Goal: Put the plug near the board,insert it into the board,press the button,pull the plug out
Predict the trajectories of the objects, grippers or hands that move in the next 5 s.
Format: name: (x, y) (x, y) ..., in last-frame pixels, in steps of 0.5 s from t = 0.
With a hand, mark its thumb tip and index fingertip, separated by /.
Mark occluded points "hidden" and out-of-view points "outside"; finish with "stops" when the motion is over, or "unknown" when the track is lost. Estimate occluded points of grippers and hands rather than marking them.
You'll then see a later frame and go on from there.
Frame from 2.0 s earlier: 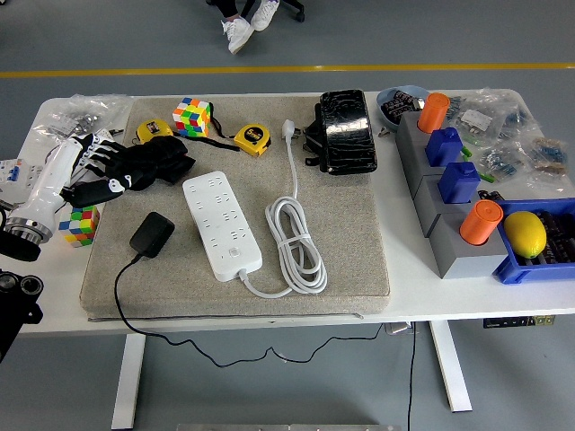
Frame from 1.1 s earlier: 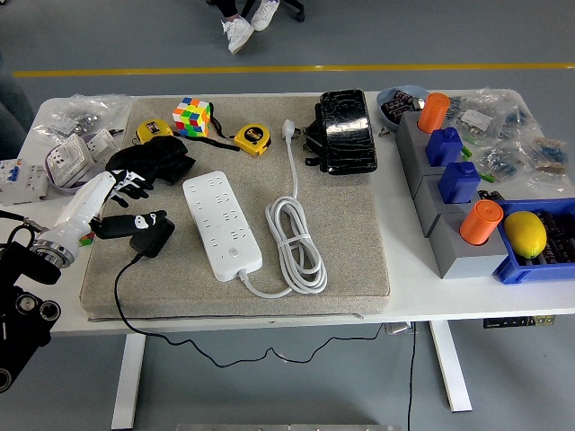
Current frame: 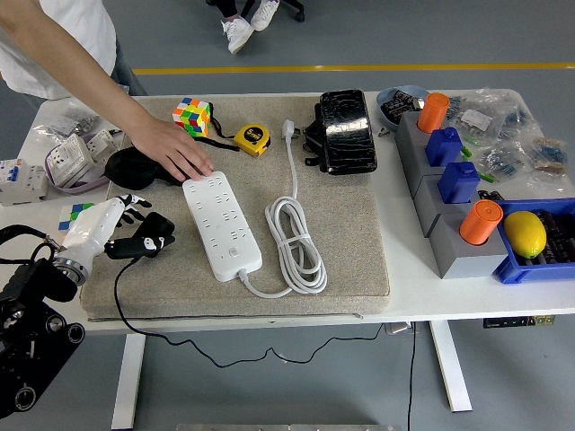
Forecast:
black power adapter plug: (152, 234) (155, 235) (157, 233) (190, 220) (200, 216) (195, 221) (191, 222) (188, 224) stops
black and white robot hand: (174, 239)/(151, 206) (176, 243)/(156, 212) (174, 241)/(158, 208) (203, 230)/(193, 198) (210, 228)/(204, 190) (206, 232)/(201, 195) (202, 233)/(199, 198) (199, 236)/(197, 200) (199, 237)/(197, 201) (199, 236)/(203, 192) (200, 237)/(194, 189)

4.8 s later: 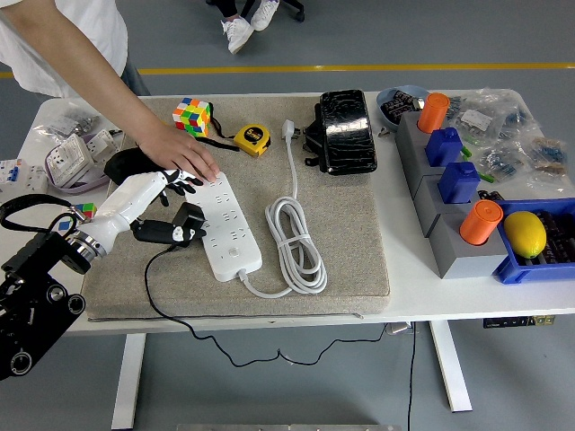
black power adapter plug: (186, 224) (186, 224) (186, 224) (194, 222) stops
black and white robot hand: (205, 233)/(202, 183) (193, 242)/(182, 198) (200, 250)/(190, 207) (210, 251)/(197, 206) (219, 251)/(206, 203) (225, 245)/(213, 200) (227, 228)/(215, 181) (256, 250)/(249, 206) (256, 279)/(264, 232) (238, 291)/(254, 242) (231, 295)/(248, 248)
human hand: (198, 153)/(218, 172) (198, 153)/(218, 172) (199, 153)/(219, 172) (207, 161)/(232, 181) (210, 165)/(237, 185) stops

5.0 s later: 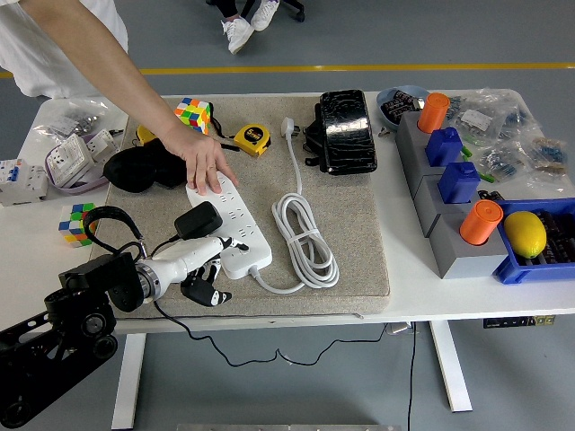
black and white robot hand: (231, 295)/(248, 248) (229, 298)/(248, 251) (243, 241)/(249, 206) (224, 215)/(217, 189) (218, 211)/(208, 184) (226, 225)/(219, 195) (222, 265)/(226, 221) (230, 291)/(242, 243) (231, 296)/(245, 249) (233, 269)/(244, 225) (232, 228)/(234, 190)

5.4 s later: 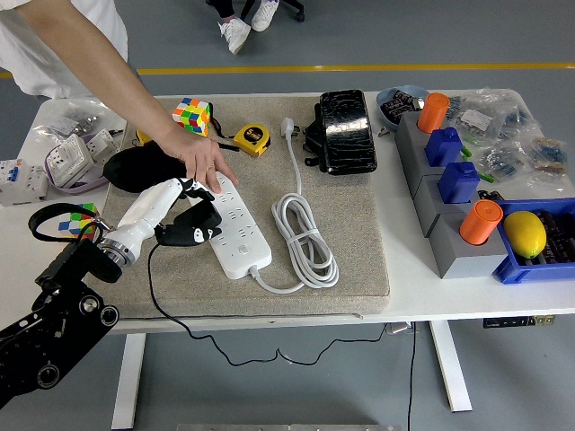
black power adapter plug: (199, 222) (199, 222) (199, 222) (202, 219) (190, 214) (168, 219) (165, 230) (163, 235) stops
black and white robot hand: (221, 231)/(214, 198) (218, 238)/(208, 199) (218, 237)/(207, 200) (218, 231)/(207, 196) (206, 223)/(195, 187) (184, 227)/(171, 191) (182, 236)/(170, 199) (182, 238)/(172, 198) (169, 200)/(146, 159) (123, 163)/(100, 135) (89, 142)/(68, 124)
human hand: (212, 163)/(237, 183) (212, 163)/(237, 183) (212, 163)/(238, 184) (212, 163)/(238, 184) (212, 163)/(238, 184) (212, 163)/(239, 184) (212, 160)/(237, 183) (211, 154)/(234, 179) (197, 45)/(192, 53) outside outside

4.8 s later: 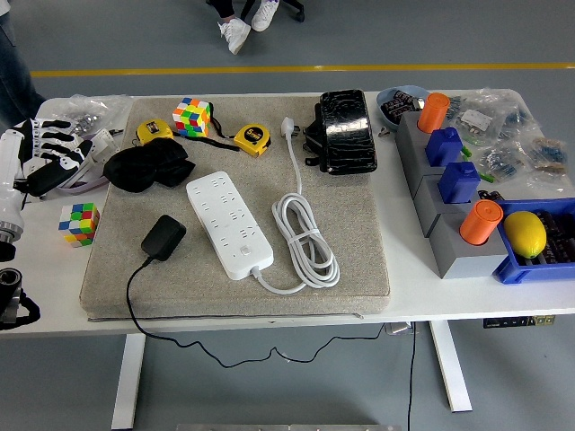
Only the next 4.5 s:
black and white robot hand: (91, 143)/(70, 124) (85, 141)/(66, 123) (86, 138)/(66, 120) (89, 141)/(70, 122) (88, 137)/(68, 119) (88, 134)/(68, 117) (93, 135)/(74, 118) (111, 139)/(93, 122) stops

